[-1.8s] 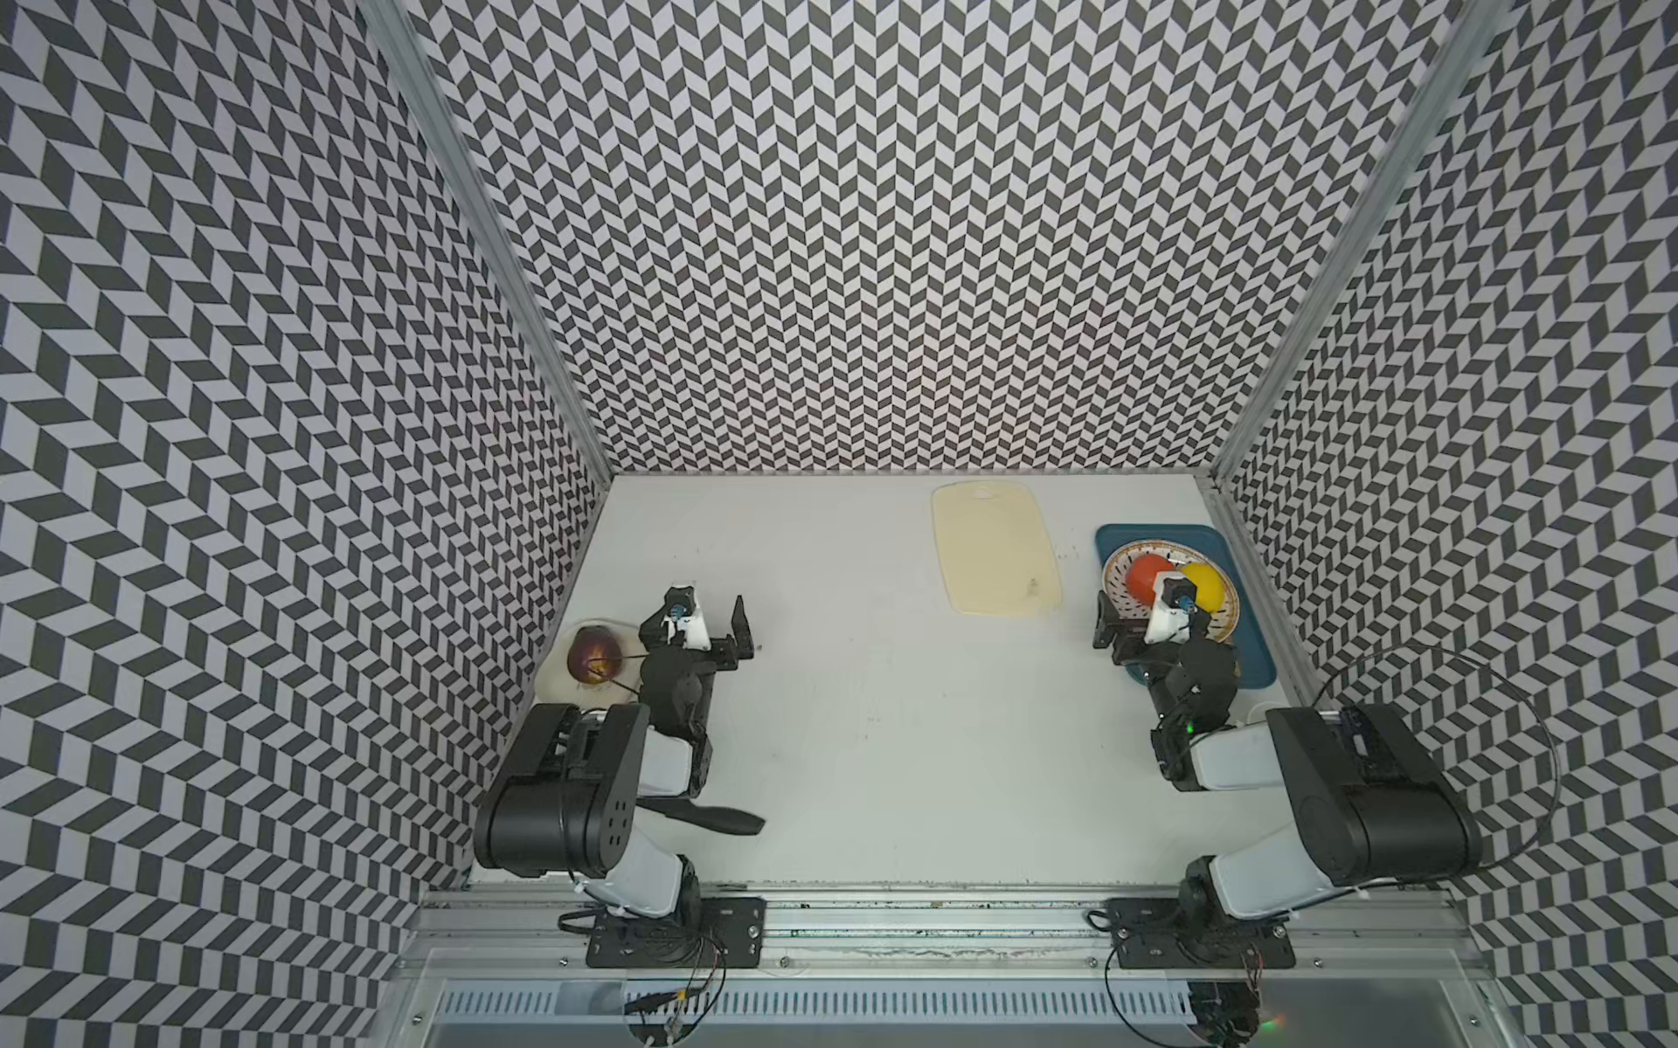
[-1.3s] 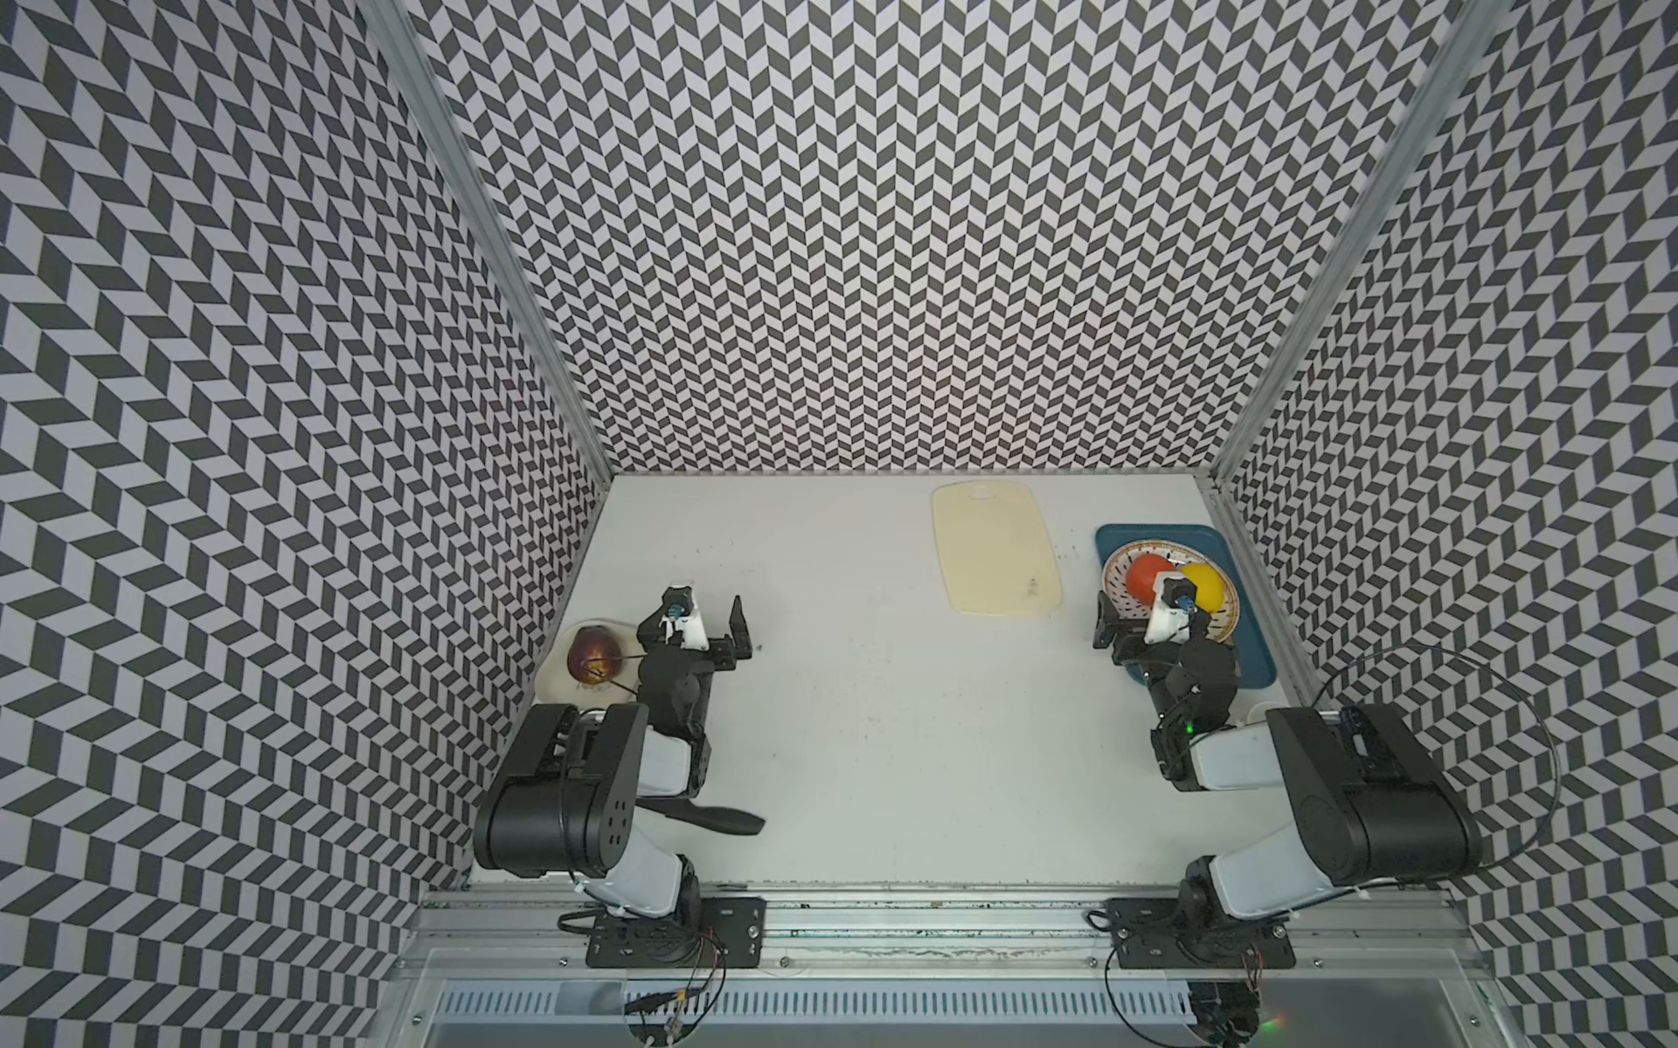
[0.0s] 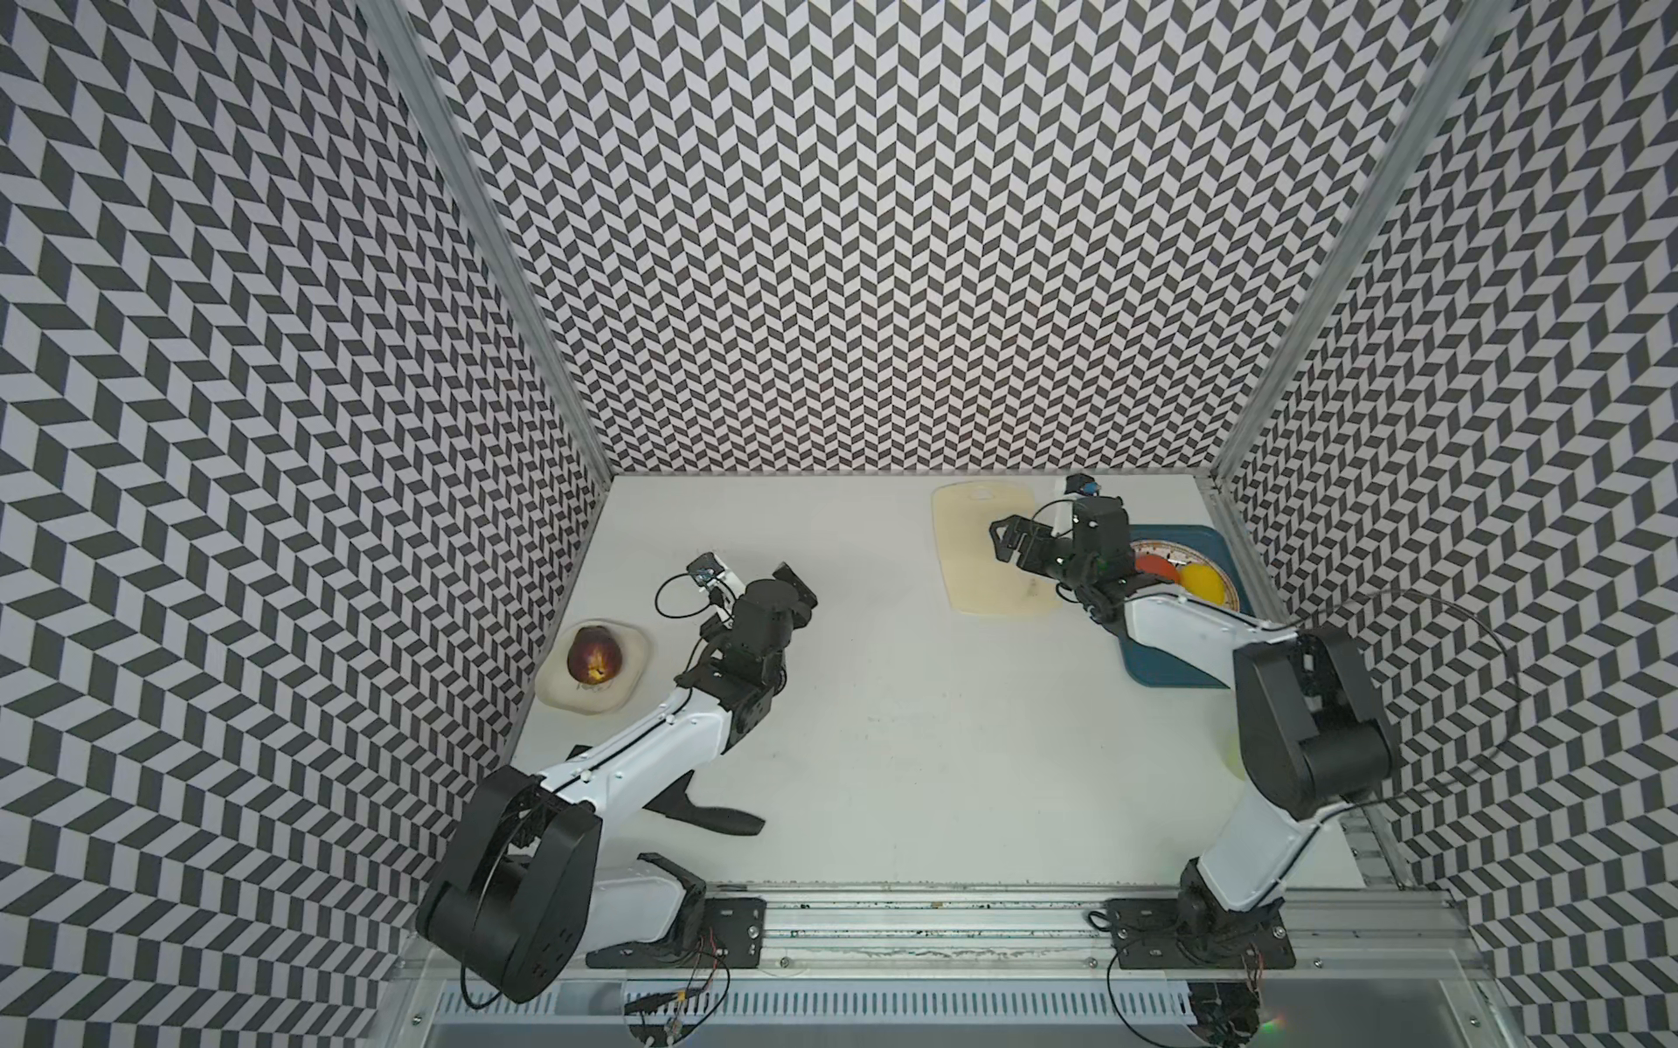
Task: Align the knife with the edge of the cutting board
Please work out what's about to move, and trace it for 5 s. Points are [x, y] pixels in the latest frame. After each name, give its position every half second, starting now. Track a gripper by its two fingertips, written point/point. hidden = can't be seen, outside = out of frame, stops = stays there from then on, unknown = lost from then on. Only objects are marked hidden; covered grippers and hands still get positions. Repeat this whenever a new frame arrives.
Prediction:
cream cutting board: [994, 548] [994, 548] [987, 552] [971, 574] [953, 623] [955, 657] [956, 669] [954, 670] [933, 659] [920, 652] [920, 651]
robot's left gripper: [734, 604]/[787, 566] [774, 633]/[835, 609] stops
robot's right gripper: [994, 525]/[1042, 540] [1005, 505]/[1052, 526] [995, 479]/[1036, 497] [940, 498]/[981, 505] [890, 552]/[932, 547] [887, 606]/[932, 598] [987, 654]/[1044, 662] [1011, 712]/[1067, 725] [977, 683]/[1028, 694] [963, 662]/[1016, 671] [949, 665]/[1004, 661]

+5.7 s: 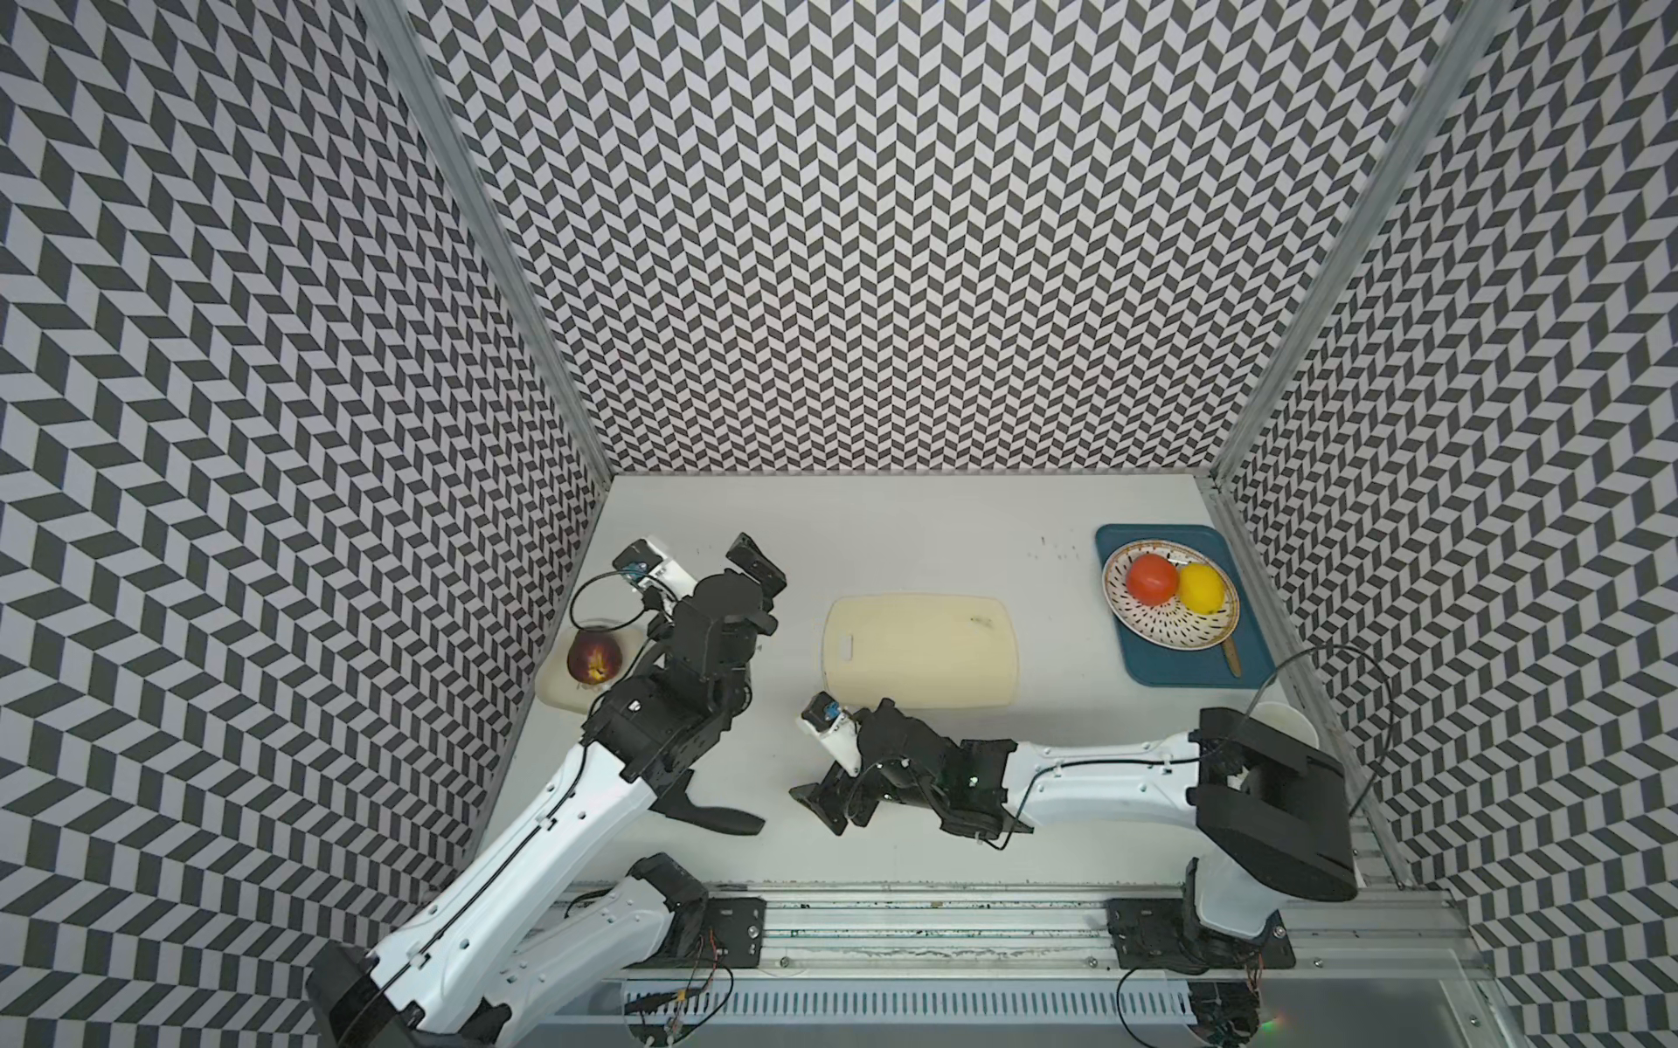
black cleaver knife: [648, 786] [648, 786] [672, 782] [739, 765] [818, 739] [844, 728] [846, 720] [843, 718] [838, 721] [848, 725] [854, 726]
robot's left gripper: [689, 589]/[746, 537] [640, 610]/[700, 557] [640, 613]/[700, 561] [646, 617]/[704, 565] [702, 660]/[754, 616] [767, 681]/[825, 658] [729, 692]/[780, 658] [718, 699]/[768, 662] [709, 701]/[757, 662] [709, 701]/[757, 662] [735, 705]/[788, 669]
robot's right gripper: [792, 795]/[827, 738] [722, 842]/[744, 788] [734, 825]/[744, 800] [791, 820]/[801, 800] [867, 808]/[880, 792] [892, 803]/[911, 785] [863, 795]/[888, 767] [853, 774]/[863, 761] [860, 760]/[870, 748] [882, 749]/[888, 743] [876, 754]/[899, 731]

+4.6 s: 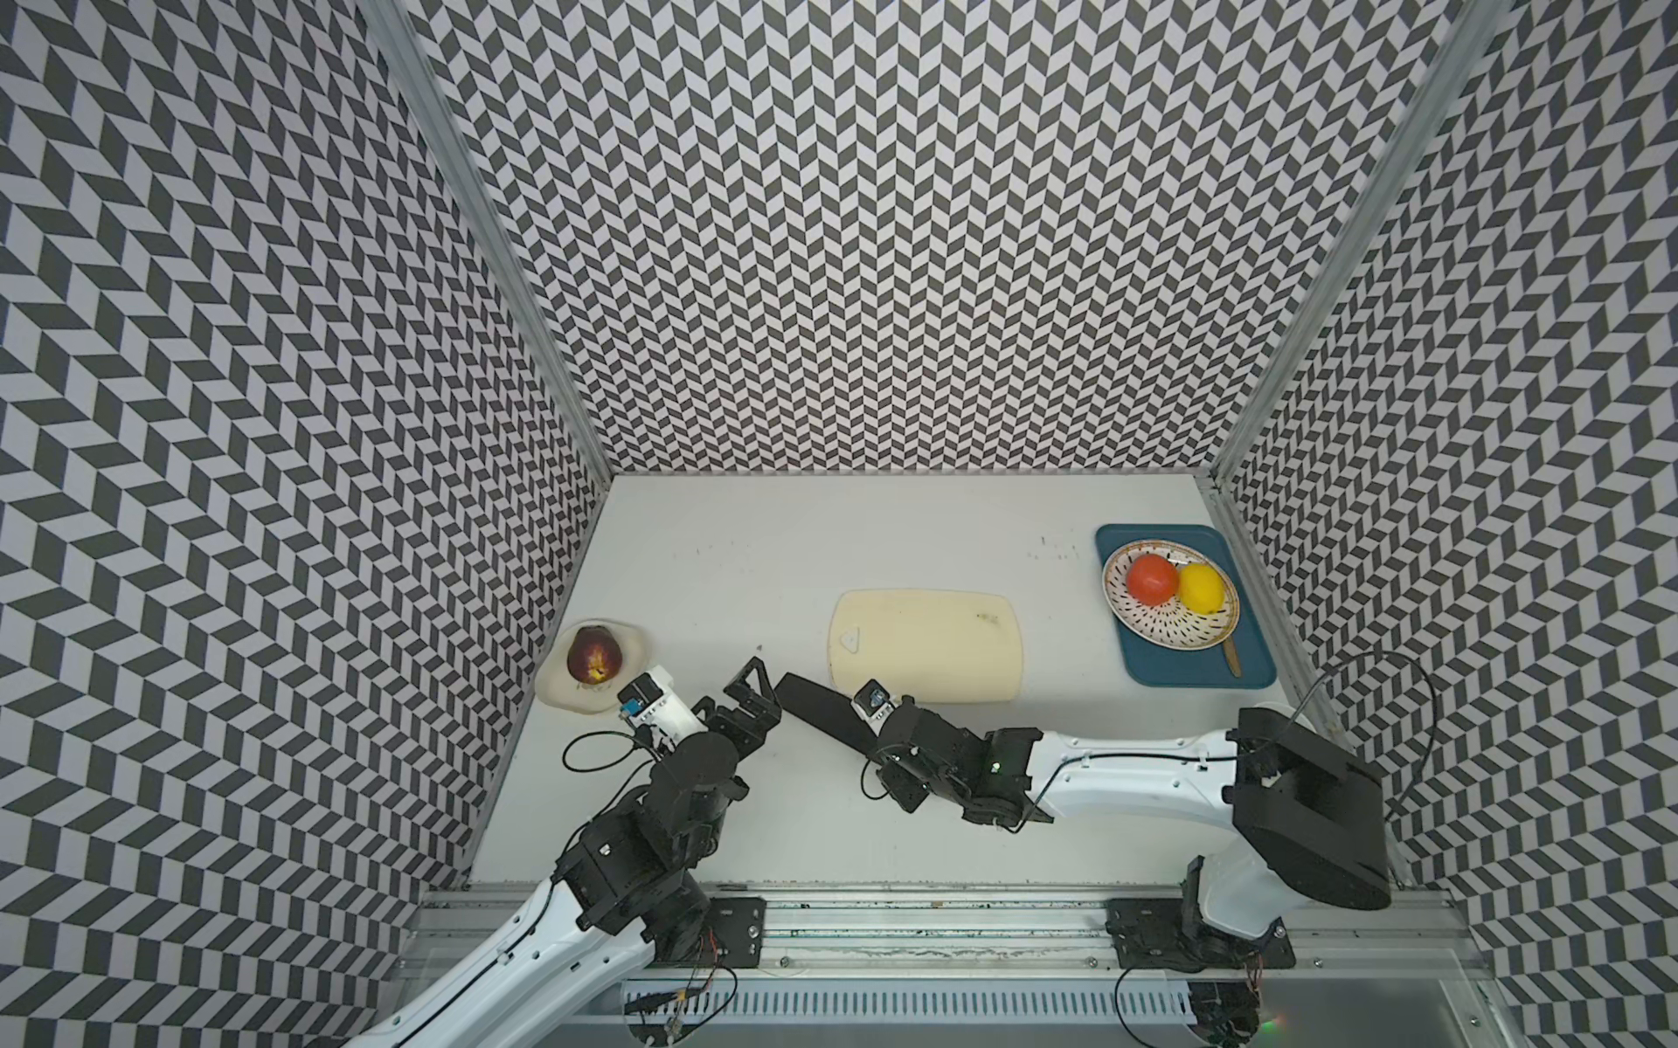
black cleaver knife: [849, 726] [855, 726] [852, 728] [844, 726] [838, 726] [835, 725] [835, 719] [852, 697] [952, 647] [983, 663] [992, 667]
robot's left gripper: [711, 700]/[760, 662] [741, 710]/[796, 674] [743, 707]/[796, 671] [726, 708]/[775, 667] [693, 714]/[726, 664] [693, 716]/[727, 665] [692, 716]/[725, 666] [692, 716]/[728, 666] [754, 699]/[807, 666] [781, 697]/[836, 671] [783, 698]/[837, 673]
robot's right gripper: [881, 753]/[888, 745] [883, 762]/[912, 735] [897, 789]/[916, 769] [859, 792]/[881, 769] [848, 781]/[870, 760] [856, 774]/[870, 759] [853, 775]/[864, 763] [870, 748]/[882, 737] [954, 696]/[969, 692] [979, 705]/[994, 705] [981, 709]/[996, 710]

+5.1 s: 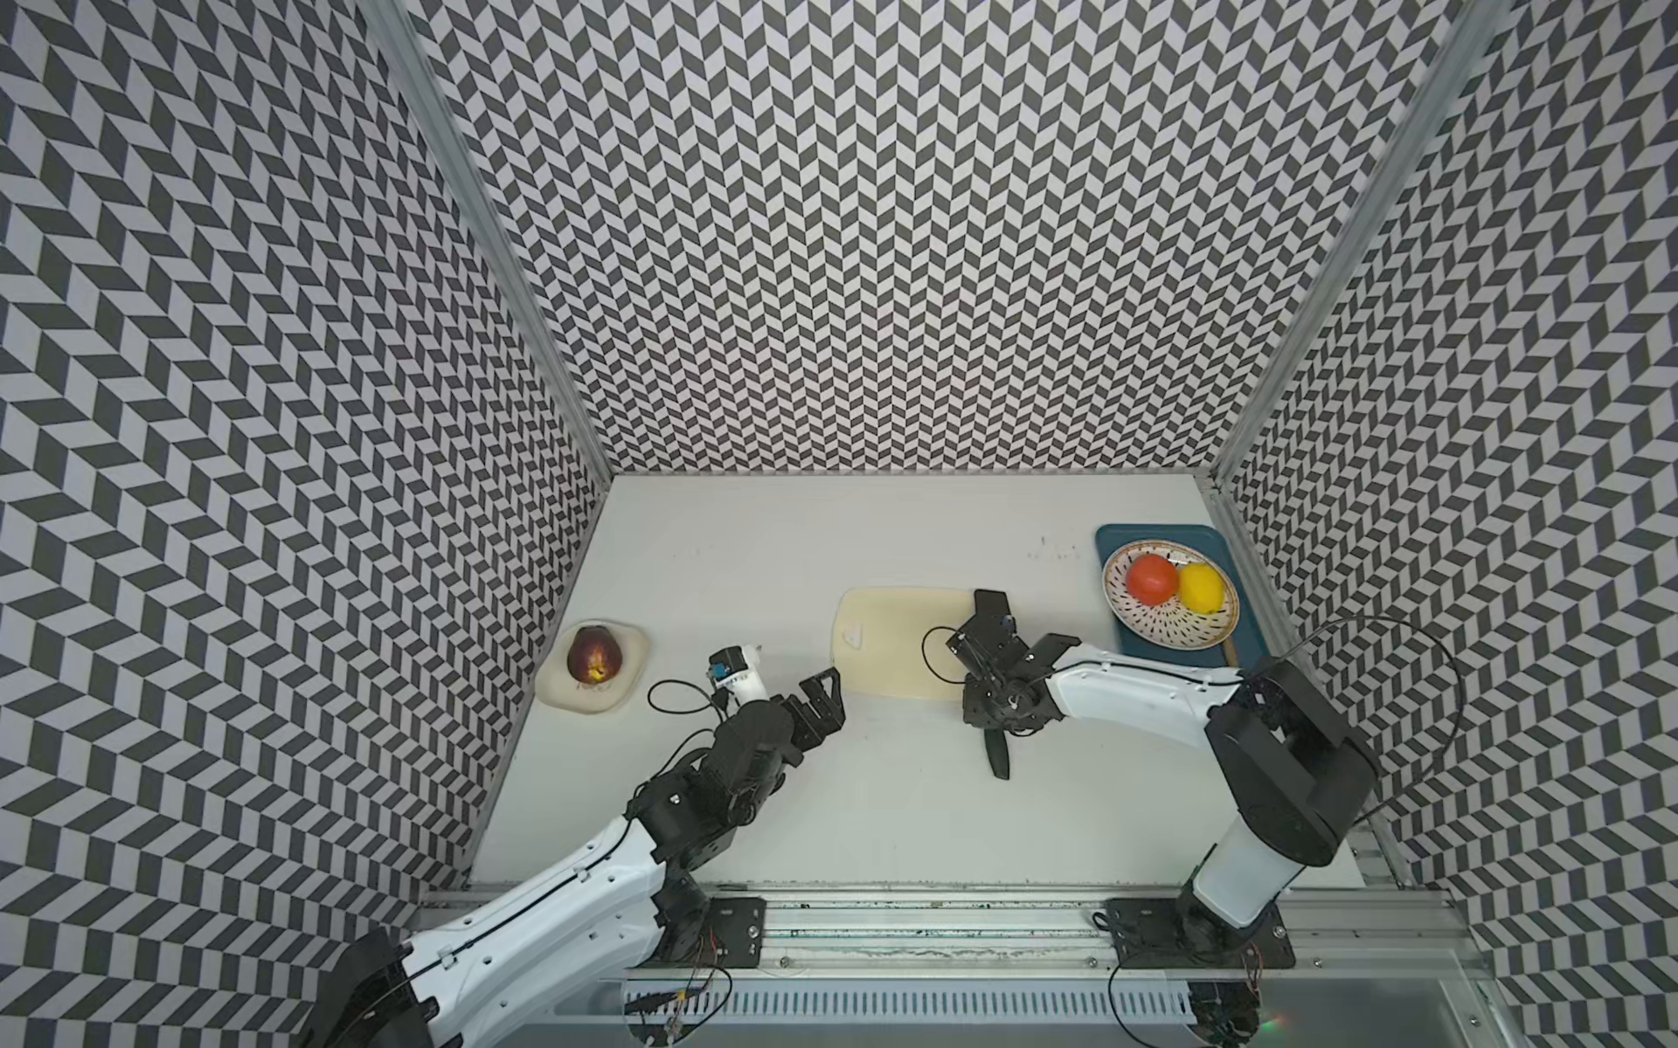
robot's left gripper: [783, 698]/[836, 672] [783, 698]/[836, 672] [783, 698]/[836, 672] [777, 696]/[831, 669] [773, 696]/[827, 668] [798, 690]/[858, 679] [769, 643]/[835, 623] [657, 615]/[721, 587] [638, 611]/[701, 587] [661, 608]/[726, 596] [663, 601]/[730, 593]
robot's right gripper: [981, 710]/[996, 711] [979, 711]/[996, 712] [960, 707]/[1010, 714] [950, 741]/[1000, 744] [943, 739]/[1001, 741] [1005, 650]/[1072, 655] [1111, 595]/[1184, 614] [1131, 600]/[1201, 620] [1121, 594]/[1190, 606] stops

